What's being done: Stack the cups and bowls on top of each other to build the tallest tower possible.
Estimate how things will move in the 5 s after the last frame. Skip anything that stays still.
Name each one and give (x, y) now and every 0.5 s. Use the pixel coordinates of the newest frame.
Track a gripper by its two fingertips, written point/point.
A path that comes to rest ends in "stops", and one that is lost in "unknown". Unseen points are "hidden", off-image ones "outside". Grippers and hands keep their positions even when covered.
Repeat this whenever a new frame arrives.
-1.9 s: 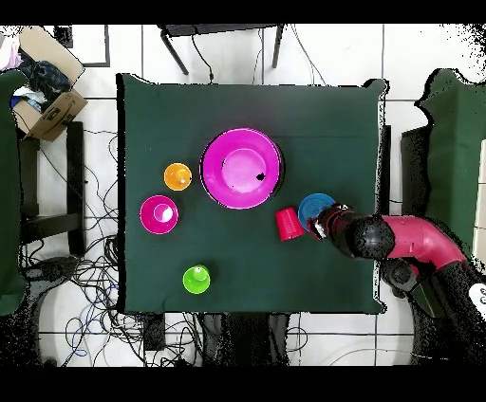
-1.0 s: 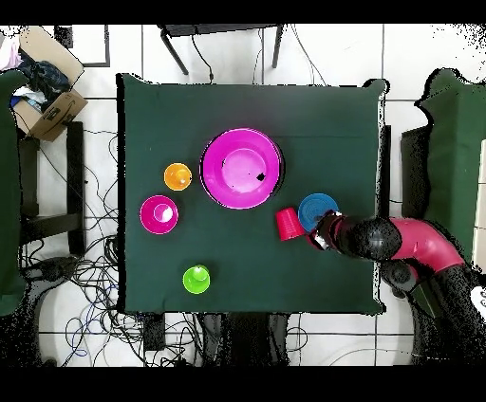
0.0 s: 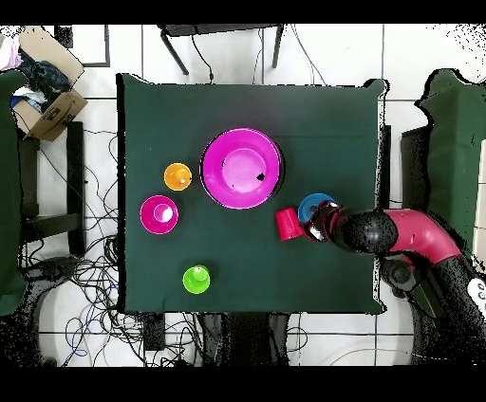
gripper: (300, 222)/(309, 210) (294, 221)/(302, 209) (289, 221)/(296, 209) (289, 220)/(296, 209) (297, 219)/(304, 207) (315, 217)/(322, 205) (326, 217)/(333, 205) (335, 225)/(342, 213) (338, 228)/(346, 216) (335, 226)/(342, 215) (327, 223)/(332, 210)

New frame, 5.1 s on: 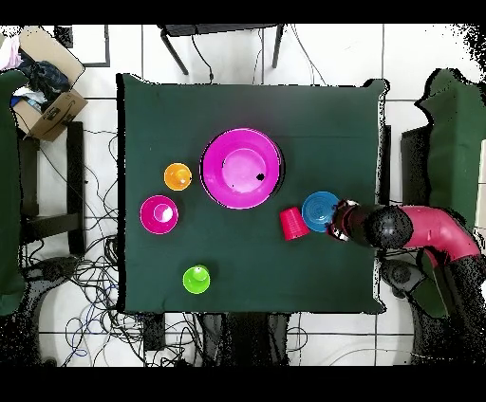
gripper: (325, 223)/(330, 210) (319, 224)/(319, 210) (319, 226)/(318, 212) (320, 230)/(319, 216) (323, 237)/(323, 223) (323, 240)/(322, 226) (320, 239)/(320, 225) (319, 233)/(319, 219) (321, 235)/(321, 222) (316, 239)/(317, 226) (313, 229)/(313, 227)

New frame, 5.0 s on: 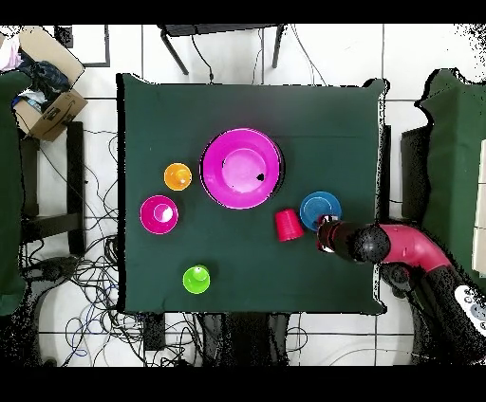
blue translucent bowl: (320, 212) (329, 208) (330, 193) (323, 187) (305, 195) (273, 199) (251, 204) (227, 207) (217, 204) (220, 193) (223, 178)
gripper: (313, 229)/(313, 227) (323, 228)/(323, 228) (324, 216)/(324, 216) (315, 211)/(315, 211) (297, 218)/(297, 218) (265, 223)/(265, 223) (239, 229)/(239, 229) (223, 232)/(223, 232) (213, 226)/(213, 226) (218, 215)/(218, 215) (220, 203)/(220, 203)

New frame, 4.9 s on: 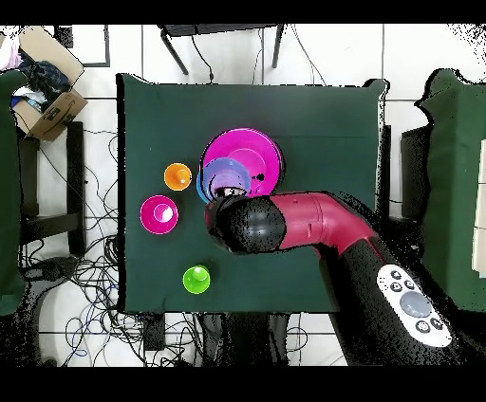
blue translucent bowl: (224, 183) (219, 161) (217, 144) (221, 143) (228, 145) (234, 143) (237, 160) (238, 170) (238, 174) hidden hidden
gripper: (220, 206)/(220, 206) (215, 184)/(215, 184) (213, 167)/(213, 167) (218, 167)/(218, 167) (228, 171)/(228, 171) (236, 169)/(236, 169) (235, 175)/(235, 162) (229, 174)/(229, 157) (218, 168)/(217, 150) (193, 172)/(192, 152) (206, 172)/(207, 151)

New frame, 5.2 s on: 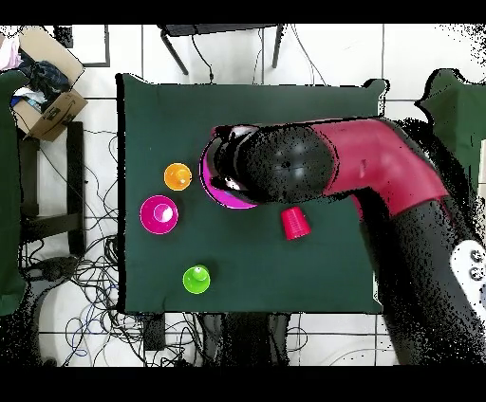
gripper: (225, 166)/(228, 145) (274, 167)/(277, 148) (293, 178)/(297, 160) (298, 174)/(303, 157) (301, 180)/(306, 164) (310, 176)/(316, 161) (311, 180)/(318, 166) (316, 194)/(323, 181) (317, 200)/(324, 188) (330, 202)/(337, 190) (331, 207)/(338, 194)

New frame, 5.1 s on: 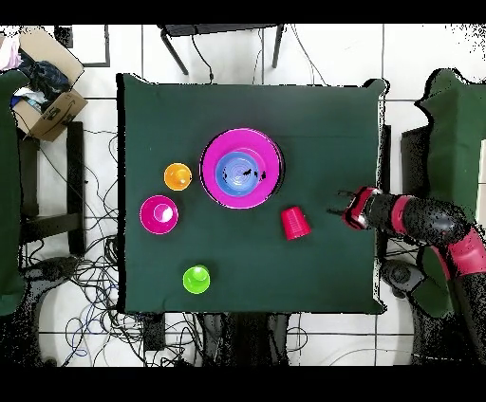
gripper: (329, 208)/(336, 196) (318, 215)/(324, 203) (306, 224)/(312, 212) (300, 227)/(305, 215) (301, 230)/(306, 217) (312, 239)/(317, 226) (316, 244)/(321, 231) (310, 247)/(315, 234) (314, 244)/(321, 232) (312, 247)/(319, 235) (305, 255)/(312, 243)

